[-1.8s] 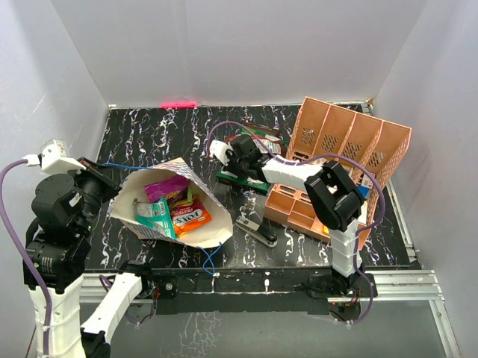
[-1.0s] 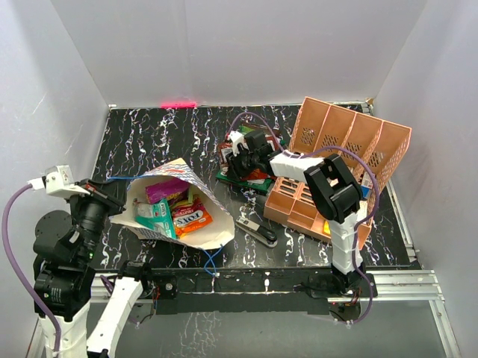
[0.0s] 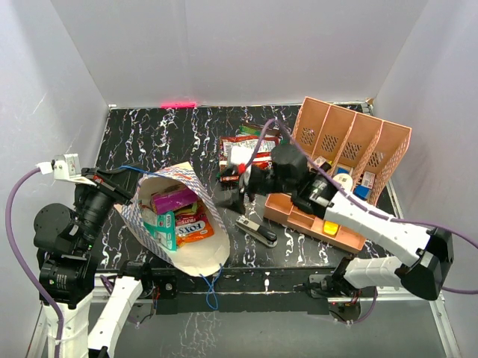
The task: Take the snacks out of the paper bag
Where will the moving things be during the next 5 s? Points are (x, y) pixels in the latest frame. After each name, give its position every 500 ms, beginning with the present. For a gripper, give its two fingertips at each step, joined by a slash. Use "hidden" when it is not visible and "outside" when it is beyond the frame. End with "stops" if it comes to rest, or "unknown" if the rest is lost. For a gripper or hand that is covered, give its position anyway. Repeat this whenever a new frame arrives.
purple snack bag: (174, 199) (174, 199) (174, 199) (173, 199) (172, 200) (169, 205) (173, 209) (214, 152) (238, 129) (246, 136) (249, 143)
teal snack bag: (158, 227) (158, 227) (158, 229) (157, 231) (158, 233) stops
robot's left gripper: (139, 163)/(140, 163) (139, 163)/(141, 163) (140, 162)/(141, 162) (141, 163)/(142, 163) (138, 164)/(139, 164) (133, 164)/(135, 163) (124, 163)/(125, 163) stops
robot's right gripper: (214, 204)/(218, 175) (181, 234)/(172, 205) (178, 218)/(169, 193) (180, 207)/(173, 184) (176, 201)/(175, 196) (176, 205)/(175, 200) (189, 211)/(189, 205) (233, 171)/(236, 164) (257, 133)/(263, 131) (246, 141)/(250, 142) (252, 151)/(256, 152)

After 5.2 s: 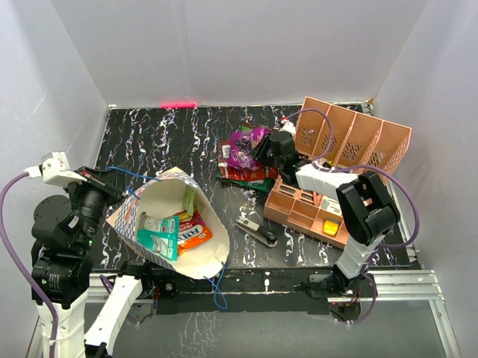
purple snack bag: (249, 148) (251, 153) (254, 154) stops
teal snack bag: (158, 236) (158, 236) (158, 236) (158, 236) (162, 239) (162, 239) (162, 239) (162, 239) (159, 236) (171, 232) (186, 224)
robot's left gripper: (122, 166)/(124, 165) (122, 166)/(124, 165) (122, 166)/(124, 165) (126, 175)/(127, 175) (144, 183)/(145, 182) (143, 182)/(144, 182) (144, 183)/(145, 182) (144, 186)/(145, 186) (144, 187)/(145, 187) (139, 189)/(140, 188) (133, 187)/(134, 186)
robot's right gripper: (252, 151)/(258, 153) (255, 155)/(269, 158) (265, 150)/(284, 152) (242, 165)/(259, 158) (214, 209)/(221, 188) (181, 240)/(190, 228) (176, 236)/(190, 230) (170, 234)/(186, 232) (169, 228)/(175, 228) (173, 220)/(176, 220) (184, 216)/(186, 215)

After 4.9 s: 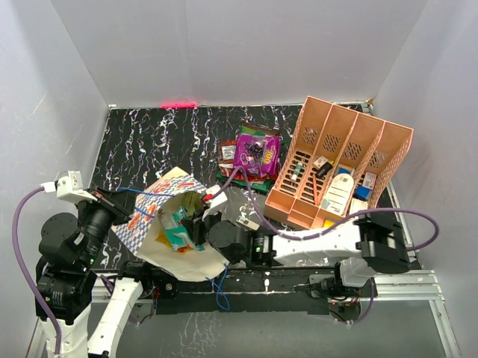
purple snack bag: (257, 154) (257, 154) (257, 154) (257, 155) (255, 156) (253, 158) (251, 159) (251, 159) stops
teal snack bag: (181, 227) (211, 205) (244, 167) (264, 132) (260, 133) (259, 136) (260, 140) (259, 143) (256, 143) (254, 144) (257, 141)
robot's right gripper: (182, 219)/(185, 217) (208, 204)/(210, 202) (254, 156)/(257, 155) (259, 122)/(261, 122) (265, 112)/(266, 113) (278, 139)/(279, 140) (278, 148)/(280, 150) (274, 151)/(277, 153) (265, 153)/(268, 154) (265, 158)/(268, 159) (264, 160)/(273, 163)

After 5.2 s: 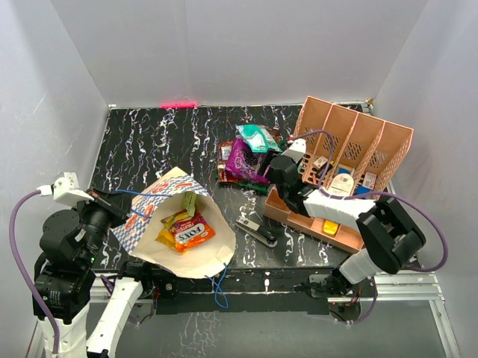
teal snack bag: (259, 139) (267, 126) (269, 118) (270, 114) stops
orange Fox's candy bag: (192, 231) (192, 231) (192, 231) (192, 231) (191, 231) (191, 231) (187, 227) (178, 226) (176, 232) (193, 214) (225, 161)
small light green packet: (190, 201) (190, 201) (190, 202) (190, 203) (190, 204) (190, 205) (184, 203) (173, 203) (167, 205) stops
robot's right gripper: (262, 161)/(279, 166) (265, 156)/(287, 157) (252, 159)/(275, 153) (201, 235)/(203, 204) (201, 262)/(190, 238) (200, 259)/(190, 237) (186, 240)/(182, 227) (178, 226)/(177, 224) (184, 231)/(185, 228) (207, 210)/(207, 207) (243, 156)/(244, 154)

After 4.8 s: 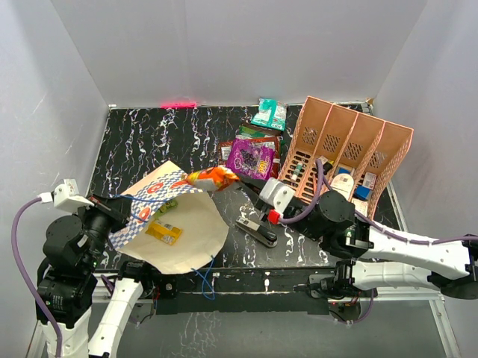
orange Fox's candy bag: (212, 179) (249, 126) (252, 116) (255, 127) (258, 130) stops
robot's left gripper: (128, 195)/(129, 195) (128, 194)/(129, 194) (129, 193)/(130, 193) (142, 199)/(143, 199) (150, 201)/(151, 201) (154, 198)/(155, 198) stops
robot's right gripper: (233, 176)/(234, 173) (264, 126)/(265, 125) (261, 103)/(263, 102) (258, 123)/(258, 121) (252, 136)/(258, 126) (243, 173)/(255, 159) (219, 237)/(220, 210) (182, 258)/(175, 235) (172, 250)/(173, 229) (158, 242)/(171, 219) (166, 240)/(172, 229)

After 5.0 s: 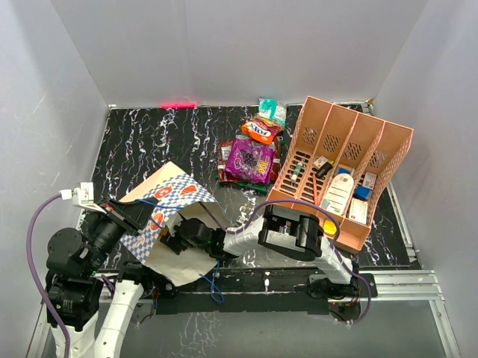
yellow snack packet: (167, 236) (178, 240) (195, 231) (227, 182) (248, 132) (248, 130) (249, 135) stops
robot's left gripper: (155, 198)/(156, 198) (153, 197)/(154, 197) (148, 197)/(149, 197) (144, 198)/(145, 198) (141, 198)/(142, 197) (142, 198)/(143, 198) (145, 197)/(146, 197) (147, 196)/(148, 196) (147, 196)/(148, 196) (150, 197)/(151, 197) (156, 198)/(157, 198)
robot's right gripper: (165, 241)/(172, 228) (180, 245)/(184, 236) (206, 246)/(209, 236) (232, 198)/(237, 191) (255, 136)/(261, 133) (248, 140)/(256, 134) (249, 148)/(268, 135) (235, 212)/(248, 189) (193, 249)/(192, 216) (166, 233)/(163, 211) (159, 215)/(159, 191)

